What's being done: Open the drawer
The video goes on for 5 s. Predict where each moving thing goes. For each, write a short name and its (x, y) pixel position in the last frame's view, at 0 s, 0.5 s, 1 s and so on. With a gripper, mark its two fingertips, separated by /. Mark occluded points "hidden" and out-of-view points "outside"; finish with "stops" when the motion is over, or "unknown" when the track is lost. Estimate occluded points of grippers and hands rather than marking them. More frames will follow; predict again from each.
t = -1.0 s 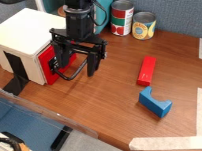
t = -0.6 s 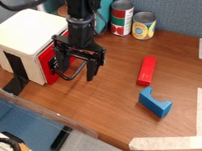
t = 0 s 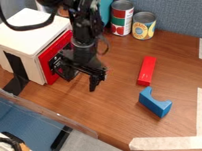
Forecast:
wooden drawer with red front: (42, 52) (42, 52) (42, 52) (42, 52) (42, 52) (48, 54) (56, 57) (61, 58) (64, 60) (67, 61) (72, 63)
black robot gripper: (68, 81)/(92, 91) (82, 73)/(104, 85) (80, 69)/(103, 81) (78, 66)/(100, 76) (81, 66)/(101, 76) (87, 71)/(102, 77) (96, 77)/(103, 80) (102, 77)/(109, 81) (105, 81)/(113, 84) (108, 83)/(115, 87) (115, 84)/(123, 87)

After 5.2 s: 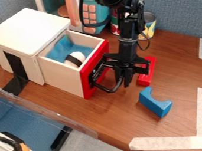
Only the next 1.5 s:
black robot gripper: (118, 84)/(126, 87) (117, 84)/(127, 87) (107, 79)/(125, 82) (98, 74)/(123, 78)

